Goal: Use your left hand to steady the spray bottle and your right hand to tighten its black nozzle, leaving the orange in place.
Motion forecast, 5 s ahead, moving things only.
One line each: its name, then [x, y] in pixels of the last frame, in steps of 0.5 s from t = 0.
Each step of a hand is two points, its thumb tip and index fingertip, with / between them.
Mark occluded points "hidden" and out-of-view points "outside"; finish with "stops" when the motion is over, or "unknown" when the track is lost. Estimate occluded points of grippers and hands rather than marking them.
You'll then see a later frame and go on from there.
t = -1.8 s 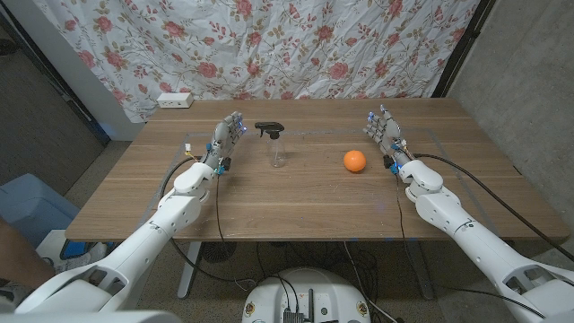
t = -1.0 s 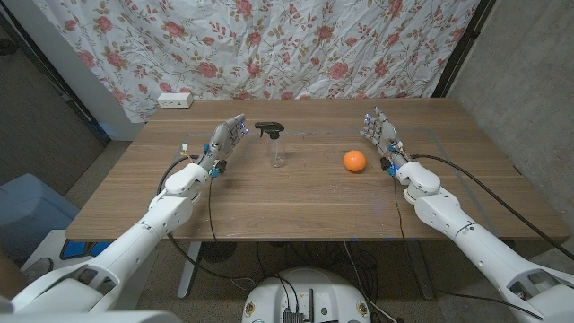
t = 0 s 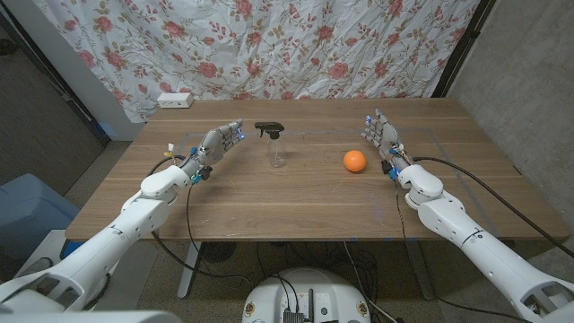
left robot hand: [239, 131]/[241, 120] [242, 132]/[244, 123] [247, 134]/[249, 126] [252, 137]/[256, 129] [259, 142]/[261, 132] [266, 146]/[266, 135] [272, 149]/[272, 137] [275, 151]/[277, 138] [278, 153]/[280, 140] [282, 152]/[284, 140] [287, 149]/[289, 137]
right robot hand: [368, 118]/[377, 110] [368, 118]/[377, 110] [370, 118]/[378, 111] [372, 118]/[380, 111] [374, 118]/[382, 111] [376, 117]/[384, 111] [378, 117]/[386, 111] [380, 117]/[387, 111] [381, 117]/[389, 111] [382, 115]/[390, 110] [381, 111]/[387, 105]

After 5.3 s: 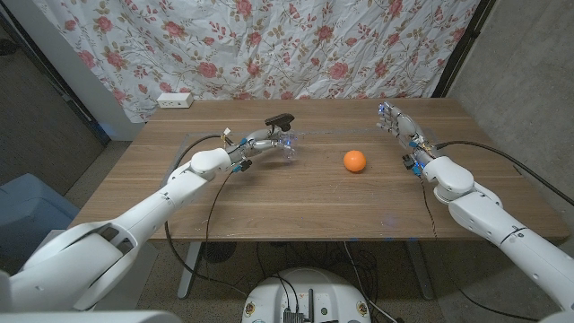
clear spray bottle with black nozzle: [285, 137] [291, 136] [296, 135] [301, 135] [304, 136] [305, 138] [306, 139] [307, 140] stops
left robot hand: [291, 148]/[292, 135] [294, 148]/[296, 134] [298, 147]/[300, 134] [302, 148]/[304, 134] [305, 149]/[306, 135] [307, 150]/[307, 137] [308, 151]/[308, 138] [309, 152]/[309, 138] stops
right robot hand: [380, 108]/[385, 102] [373, 105]/[376, 98] [365, 103]/[368, 94] [357, 104]/[359, 91] [349, 109]/[350, 93] [341, 116]/[342, 98] [333, 122]/[333, 103] [326, 125]/[326, 108] [319, 127]/[319, 109] [312, 129]/[314, 112] [310, 131]/[315, 114]

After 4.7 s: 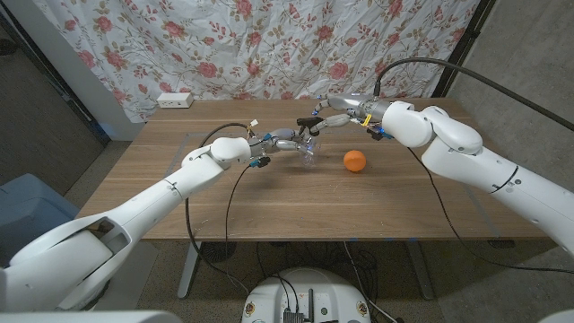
right robot hand: [310, 130]/[313, 113] [310, 132]/[316, 115] [311, 133]/[317, 116] [312, 132]/[319, 116] [312, 131]/[321, 117] [311, 130]/[322, 117] [310, 129]/[324, 117] [310, 127]/[325, 115] [310, 124]/[327, 114] [310, 121]/[328, 112] [313, 115]/[333, 108]

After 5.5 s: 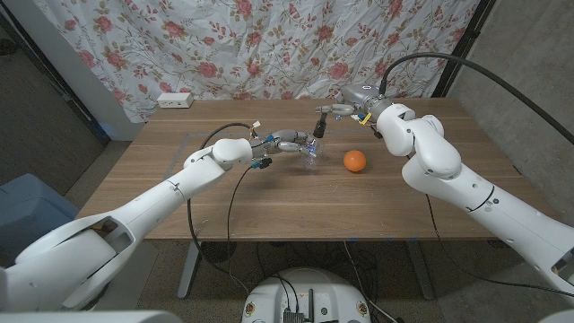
right robot hand: [316, 109]/[337, 103] [326, 109]/[340, 99] [332, 112]/[336, 98] [329, 118]/[330, 101] [327, 124]/[324, 104] [324, 130]/[319, 107] [322, 131]/[317, 113] [322, 132]/[320, 116] [323, 131]/[326, 118] [323, 130]/[331, 118] [324, 128]/[333, 118]

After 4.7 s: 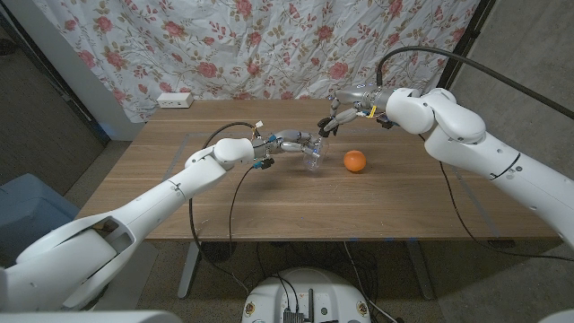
right robot hand: [324, 129]/[332, 118] [324, 127]/[334, 117] [323, 125]/[334, 117] [321, 124]/[334, 116] [320, 122]/[334, 116] [321, 122]/[334, 116] [322, 120]/[334, 116] [323, 119]/[334, 113] [323, 113]/[337, 106] [325, 108]/[340, 99] [333, 110]/[337, 99]

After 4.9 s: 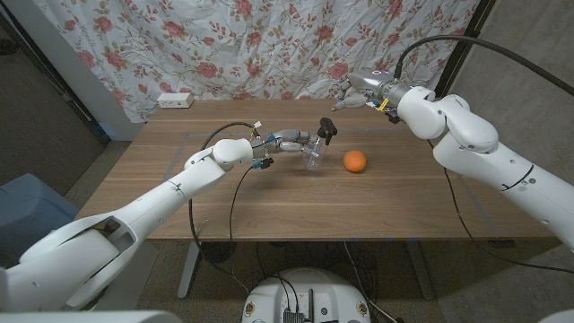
right robot hand: [332, 109]/[338, 99] [338, 113]/[335, 100] [341, 117]/[332, 99] [343, 122]/[328, 102] [341, 126]/[324, 107] [340, 129]/[320, 111] [339, 130]/[319, 114] [338, 130]/[320, 118] [337, 129]/[323, 120] [336, 128]/[325, 123] [330, 130]/[327, 123]

